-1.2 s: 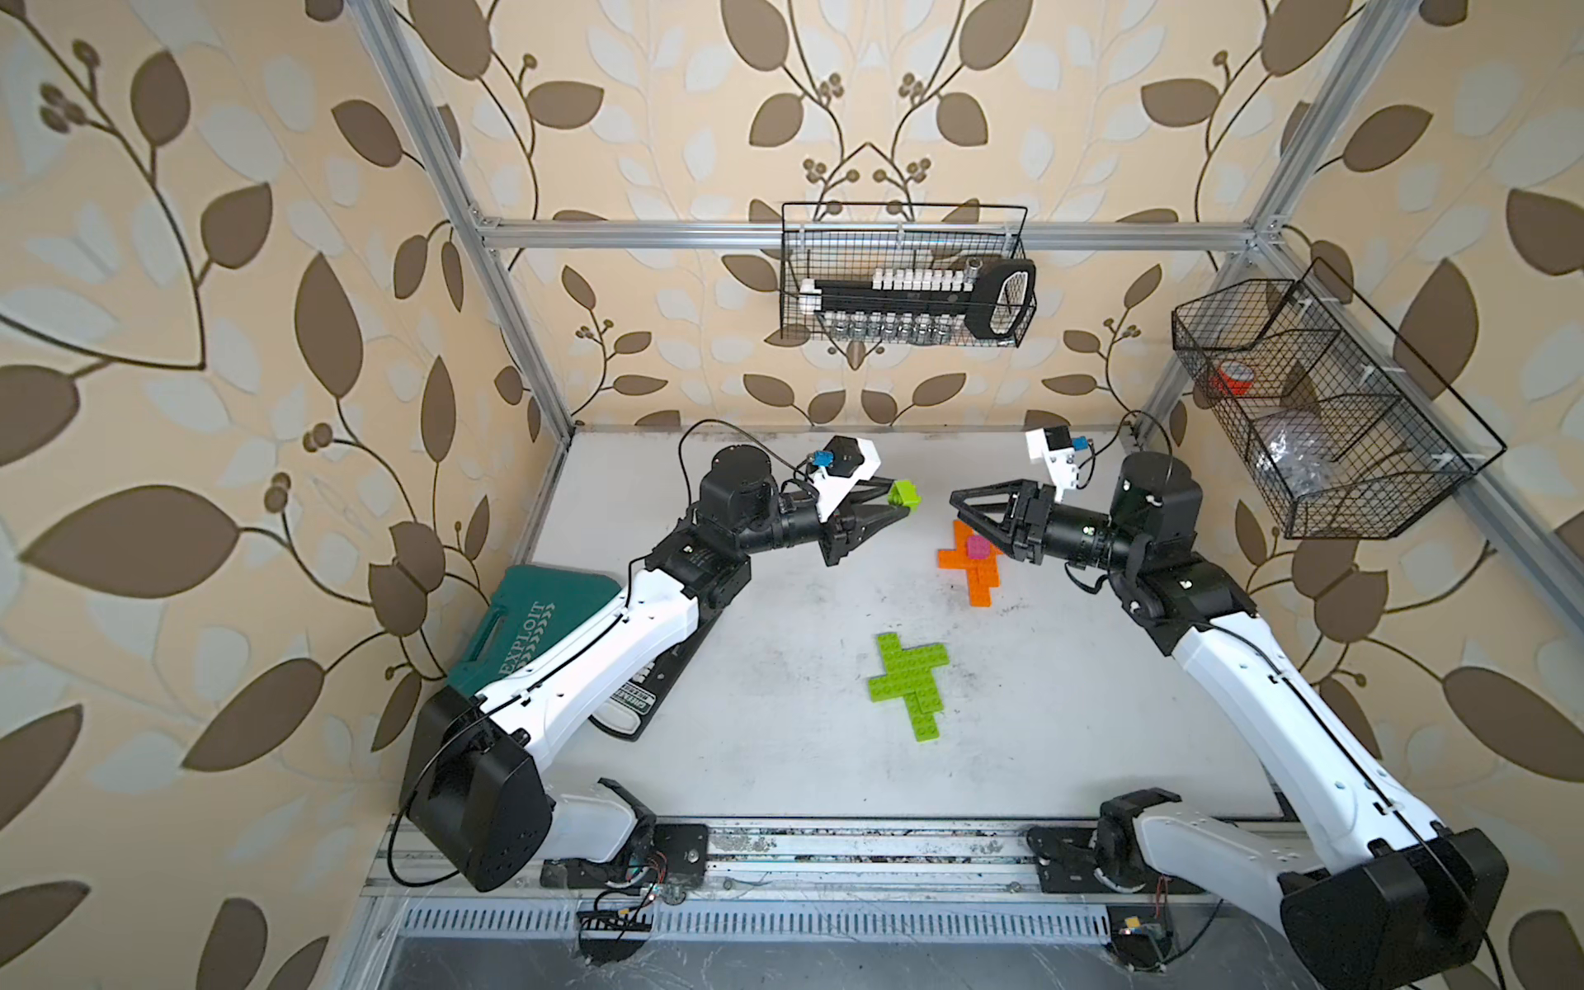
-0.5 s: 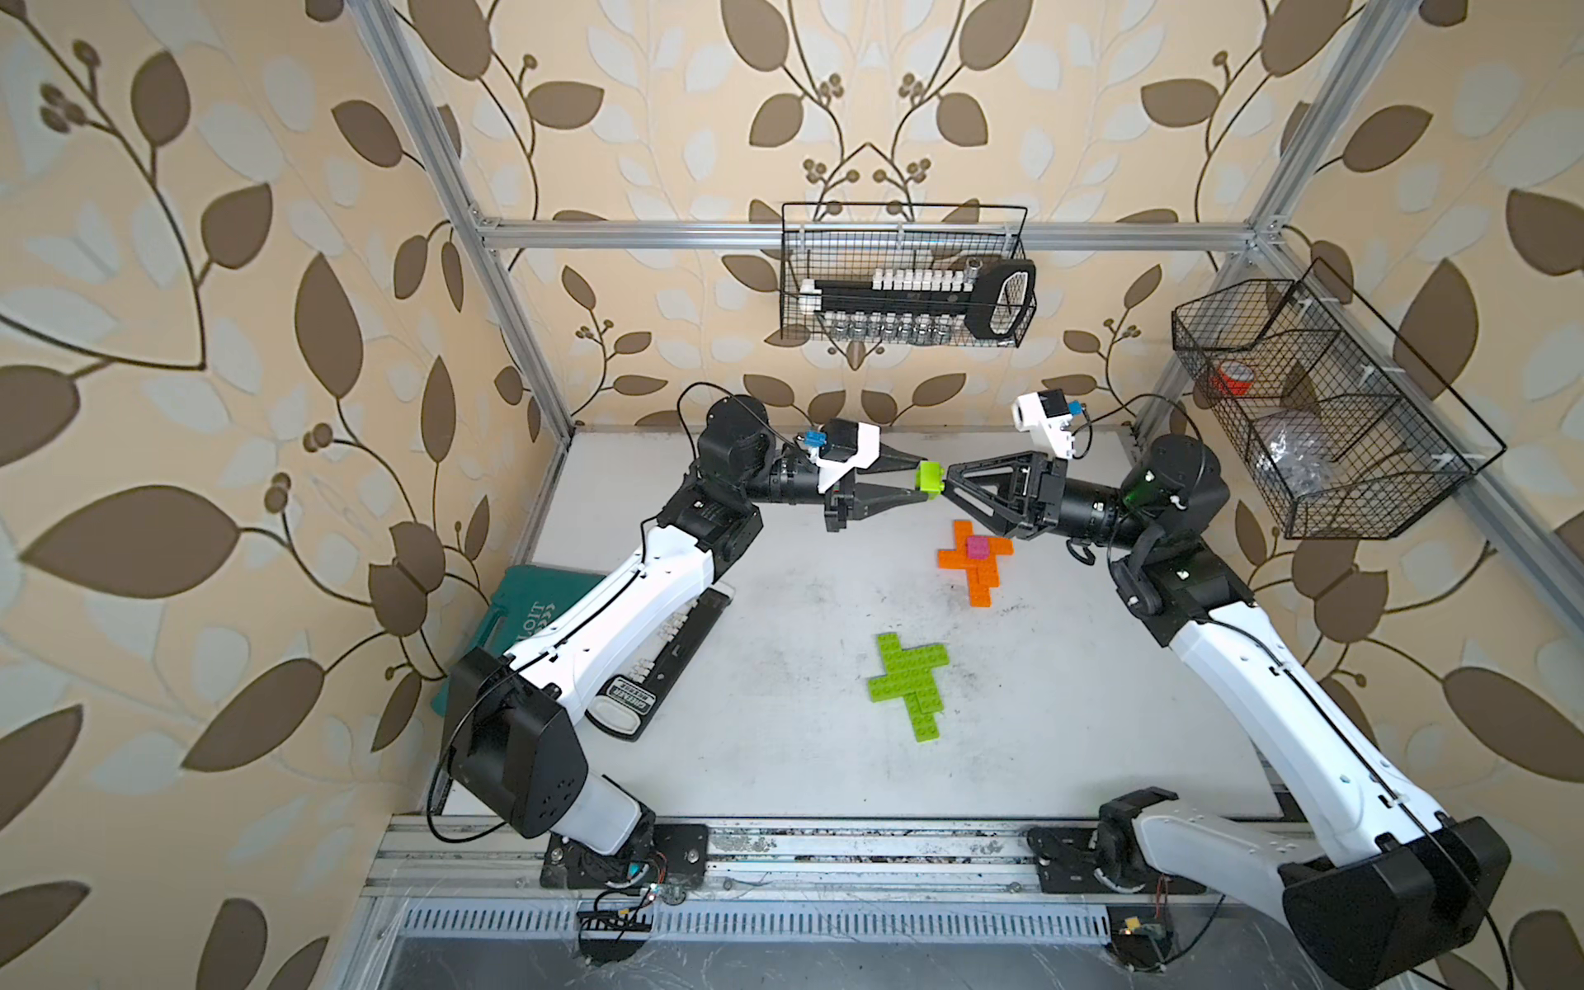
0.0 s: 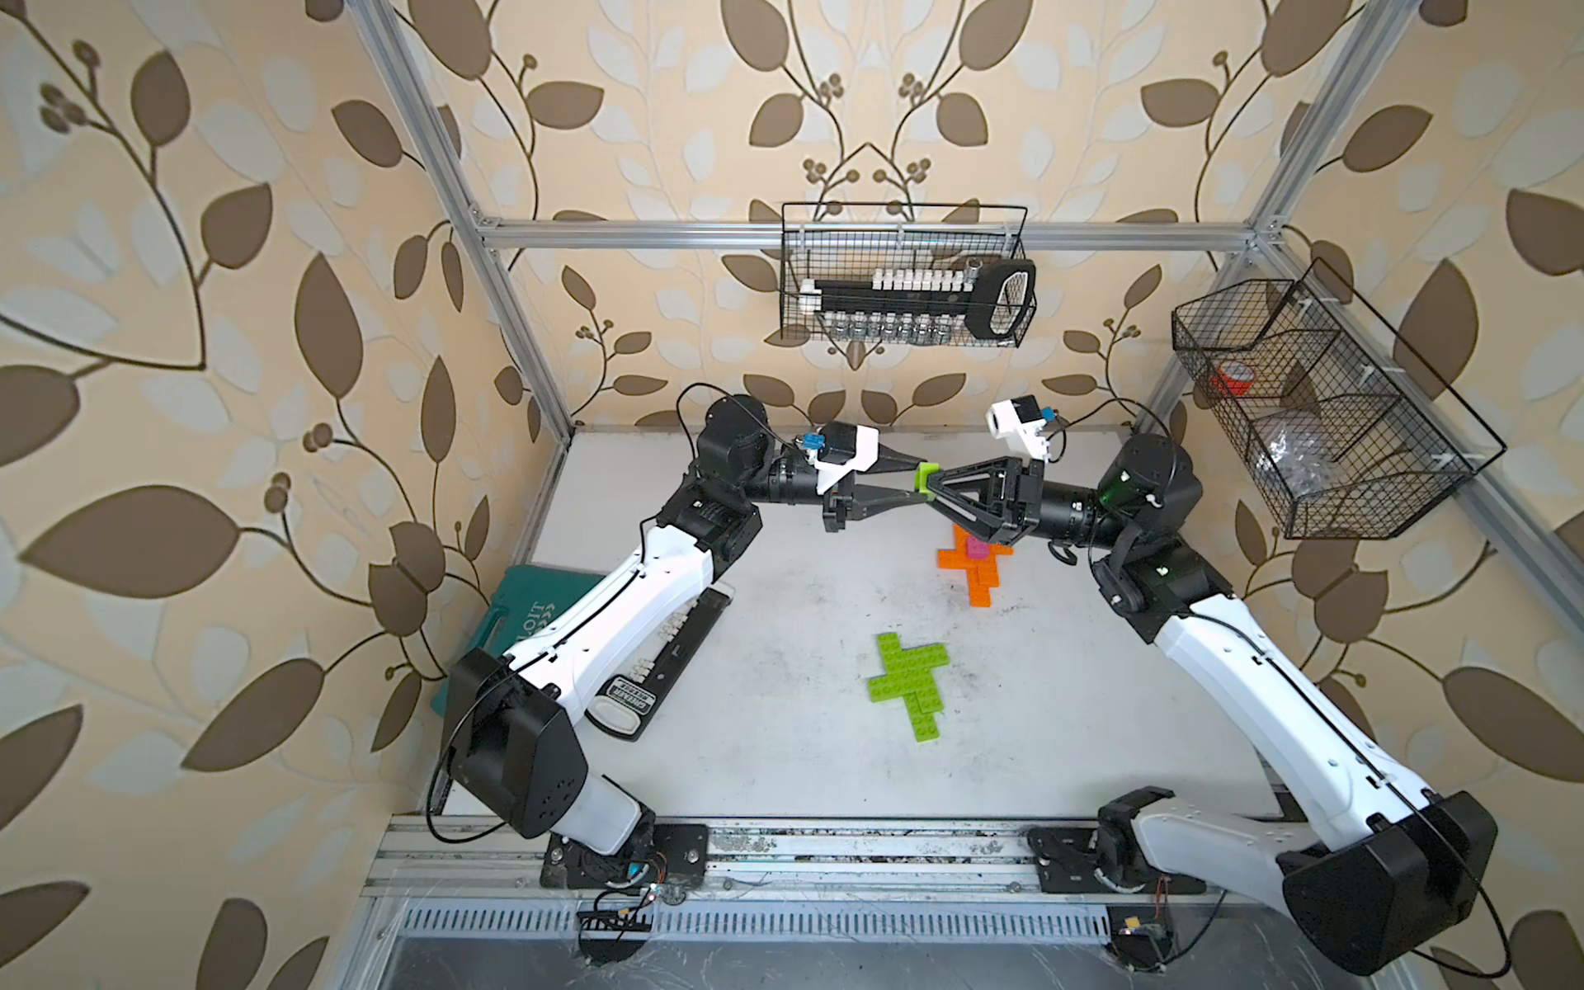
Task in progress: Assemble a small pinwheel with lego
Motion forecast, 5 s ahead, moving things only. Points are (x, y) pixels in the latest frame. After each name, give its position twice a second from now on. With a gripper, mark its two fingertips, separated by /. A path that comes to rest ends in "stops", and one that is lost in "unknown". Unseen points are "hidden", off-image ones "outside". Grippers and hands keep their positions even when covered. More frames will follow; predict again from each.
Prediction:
robot's left gripper: (925, 468)/(925, 495) (926, 470)/(925, 497) (926, 471)/(925, 498) (918, 452)/(924, 530) (849, 541)/(902, 566) (807, 658)/(864, 653) (815, 667)/(867, 653) (816, 666)/(866, 650) (816, 667)/(866, 652) (813, 666)/(863, 651) (801, 661)/(851, 642)
robot's right gripper: (929, 483)/(924, 494) (929, 479)/(924, 490) (928, 482)/(925, 489) (949, 493)/(953, 498) (941, 599)/(956, 599) (936, 666)/(951, 664) (910, 663)/(924, 661) (904, 664)/(918, 663) (902, 670)/(917, 668) (904, 681)/(918, 678) (904, 684)/(918, 681)

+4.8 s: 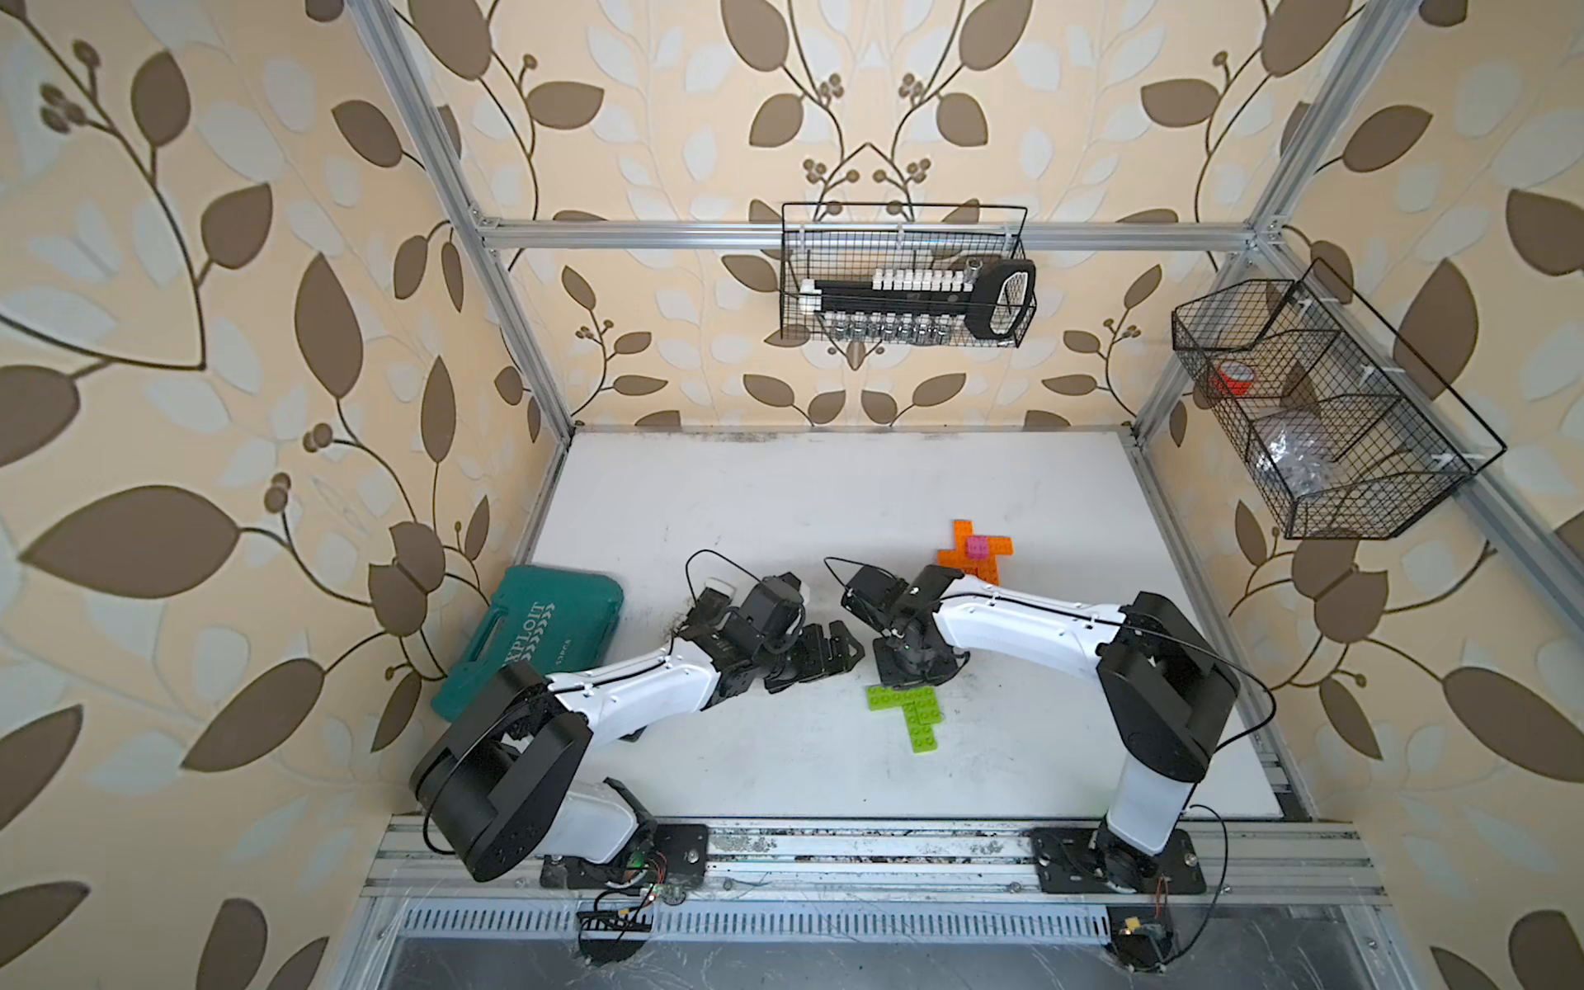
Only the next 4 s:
lime green lego pinwheel: (906, 693) (906, 648) (893, 605) stops
robot's left gripper: (810, 667)/(861, 652) (780, 645)/(827, 621) (779, 596)/(827, 574) (775, 611)/(823, 589) (718, 557)/(776, 541) (634, 559)/(697, 548) (630, 557)/(691, 553) (633, 557)/(693, 555) (643, 591)/(700, 587)
robot's right gripper: (904, 683)/(918, 681) (907, 665)/(922, 664) (886, 585)/(899, 584) (882, 587)/(907, 585) (905, 533)/(963, 537) (1008, 547)/(1068, 554) (1019, 570)/(1077, 569) stops

